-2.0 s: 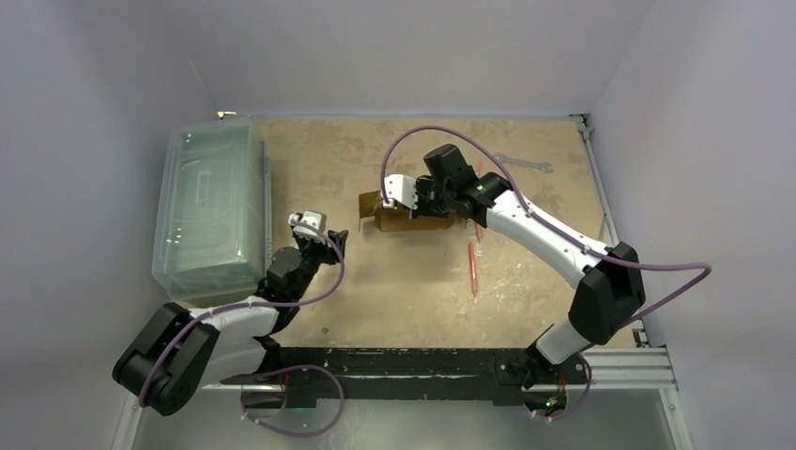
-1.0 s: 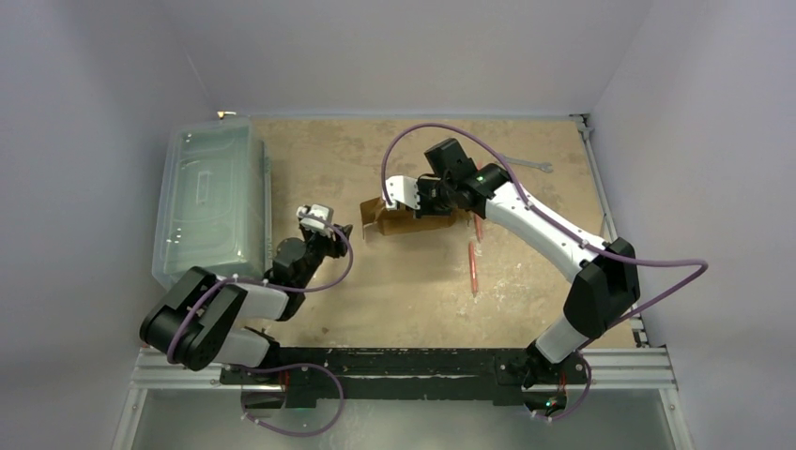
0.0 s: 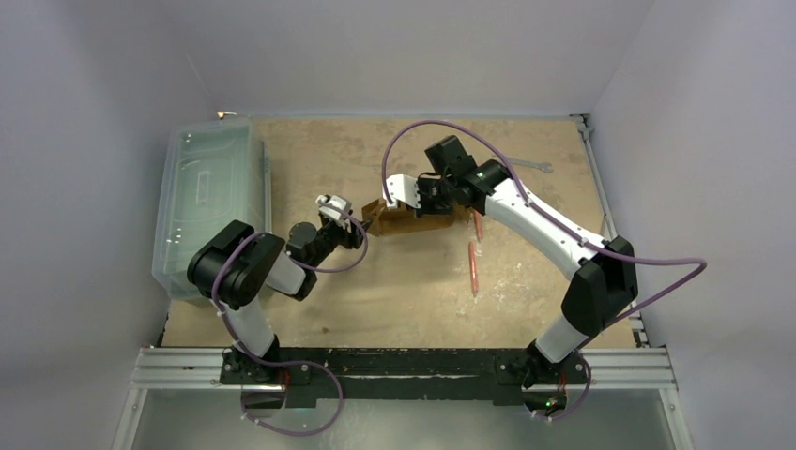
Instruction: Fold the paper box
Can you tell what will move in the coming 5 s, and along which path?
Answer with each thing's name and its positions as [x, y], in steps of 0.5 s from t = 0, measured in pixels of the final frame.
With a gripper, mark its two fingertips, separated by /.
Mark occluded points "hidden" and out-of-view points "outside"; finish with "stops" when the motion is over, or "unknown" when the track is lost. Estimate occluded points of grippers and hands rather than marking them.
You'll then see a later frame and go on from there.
robot's left gripper: [355, 210]/[371, 220] [362, 212]/[376, 222] [362, 213]/[376, 222] [364, 220]/[378, 227] [362, 222]/[376, 228] [366, 221]/[379, 226] [367, 222]/[376, 224] [364, 220]/[377, 224] [362, 218]/[376, 223] stops
robot's right gripper: [423, 206]/[423, 206] [421, 205]/[421, 205] [420, 207]/[420, 207] [418, 209]/[418, 209] [415, 209]/[415, 208] [414, 212]/[414, 211] [412, 212]/[412, 212] [411, 214]/[411, 214] [407, 213]/[408, 213] [407, 207]/[407, 206] [407, 205]/[407, 205]

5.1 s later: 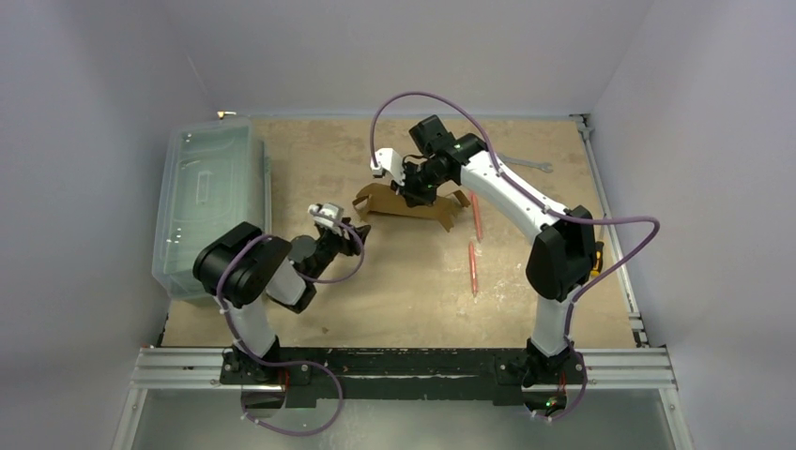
brown cardboard box: [410, 205] [411, 203] [412, 201] [414, 210] [421, 223] [430, 230] [426, 229] [424, 229] [424, 229] [425, 232] [425, 235]
robot's left gripper: [353, 217]/[370, 225] [338, 201]/[359, 208] [324, 210]/[344, 215] [312, 215]/[343, 218] [317, 210]/[348, 217] [338, 238]/[363, 247] [346, 232]/[371, 247] [346, 228]/[370, 244] [335, 217]/[357, 225] [337, 224]/[358, 230] [348, 224]/[369, 233]
robot's right gripper: [409, 204]/[409, 204] [410, 203]/[410, 202] [411, 201]/[411, 201] [419, 189]/[419, 189] [438, 204]/[438, 204] [438, 218]/[438, 217] [431, 217]/[431, 217] [431, 218]/[431, 217] [431, 217]/[431, 217] [428, 233]/[428, 233] [427, 233]/[427, 233]

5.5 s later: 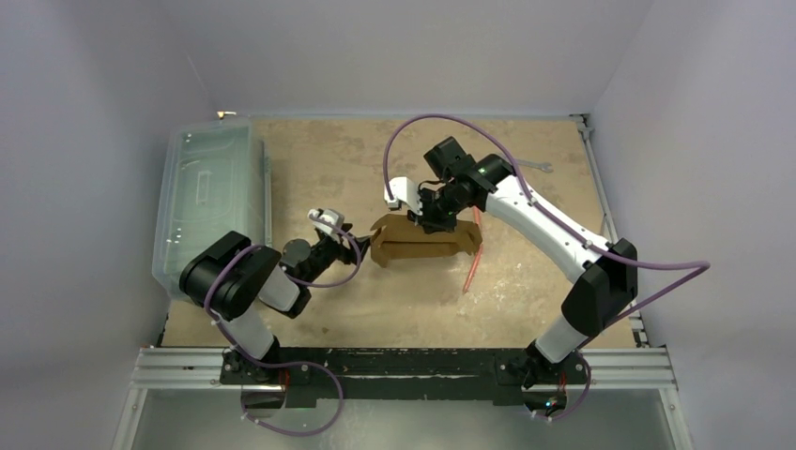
robot's left gripper: [354, 224]/[373, 236] [360, 230]/[378, 242] [362, 234]/[380, 247] [364, 237]/[383, 251] [368, 242]/[387, 255] [371, 247]/[390, 258] [368, 240]/[387, 251] [372, 240]/[386, 249] [370, 236]/[381, 241] [370, 235]/[382, 241] [367, 232]/[377, 237]
robot's right gripper: [426, 231]/[426, 231] [425, 232]/[425, 232] [425, 232]/[425, 232] [425, 233]/[425, 232] [425, 233]/[425, 233] [424, 234]/[424, 233] [423, 234]/[423, 234] [421, 235]/[421, 235] [416, 239]/[416, 239] [411, 234]/[411, 233] [410, 233]/[410, 233]

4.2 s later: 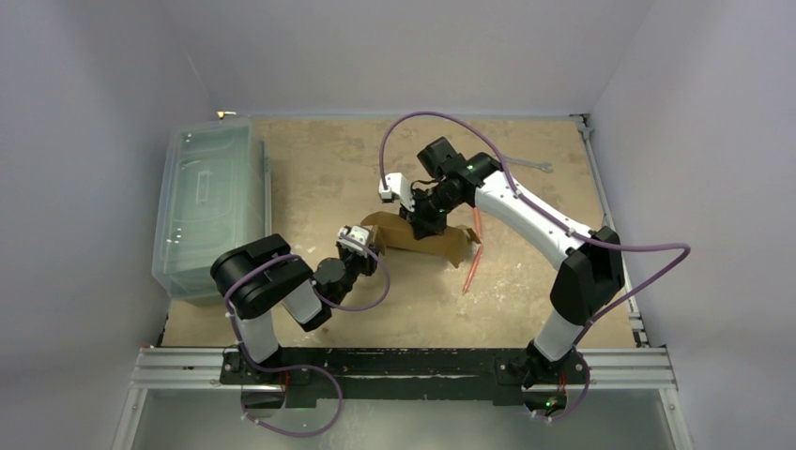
brown cardboard box: [419, 236] [417, 232] [415, 229] [412, 226] [409, 227] [404, 227] [408, 229] [416, 233] stops
robot's left gripper: [370, 235]/[382, 241] [370, 235]/[379, 239] [365, 231]/[379, 237] [366, 226]/[379, 232] [360, 225]/[366, 228] [357, 224]/[359, 225] [367, 229]/[370, 230] [375, 240]/[377, 241] stops
robot's right gripper: [415, 237]/[415, 237] [410, 233]/[410, 233] [410, 231]/[410, 231] [407, 225]/[407, 225] [404, 228]/[404, 227] [400, 227]/[400, 227] [404, 231]/[408, 217] [419, 212]/[429, 186] [437, 199]/[450, 169] [442, 204]/[458, 181] [434, 201]/[442, 191]

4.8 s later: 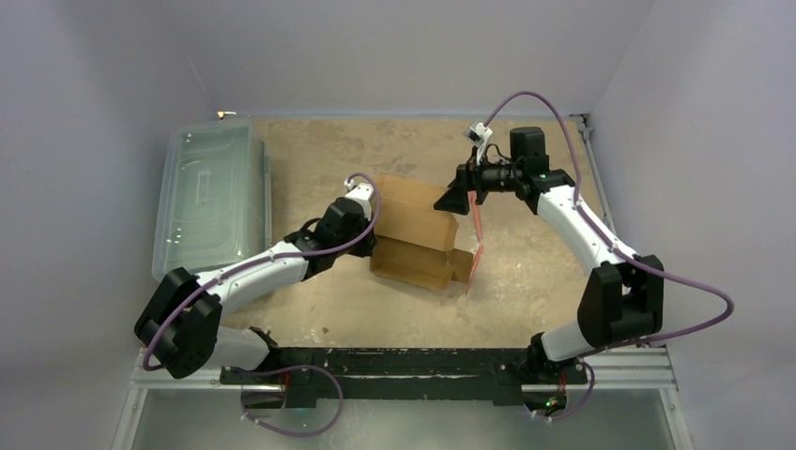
brown cardboard box: [417, 235] [418, 236] [420, 237] [421, 239] [421, 249] [419, 255] [417, 240] [416, 236] [415, 244] stops
robot's left gripper: [374, 241]/[376, 242] [374, 242]/[376, 242] [366, 244]/[378, 246] [363, 250]/[377, 253] [364, 260]/[377, 262] [366, 263]/[379, 263] [365, 262]/[379, 264] [358, 259]/[373, 262] [357, 255]/[372, 259] [362, 258]/[374, 260] [374, 259]/[378, 259]
robot's right gripper: [434, 204]/[447, 188] [435, 196]/[436, 196] [436, 196]/[436, 196] [437, 197]/[437, 197] [431, 211]/[431, 211] [430, 216]/[430, 216] [430, 202]/[431, 202] [428, 205]/[428, 205] [425, 215]/[425, 214] [423, 219]/[423, 219] [421, 220]/[421, 220]

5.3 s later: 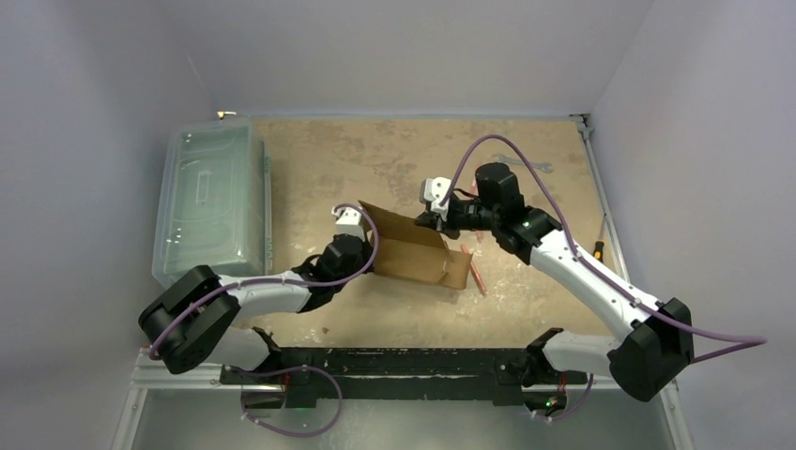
robot's left gripper: [372, 249]/[374, 249] [365, 228]/[366, 229] [363, 238]/[365, 239] [367, 241]/[371, 242] [362, 242]/[371, 244] [360, 235]/[377, 237] [356, 254]/[357, 254] [359, 293]/[360, 292] [358, 270]/[359, 270] [359, 261]/[360, 260] [348, 279]/[349, 279]

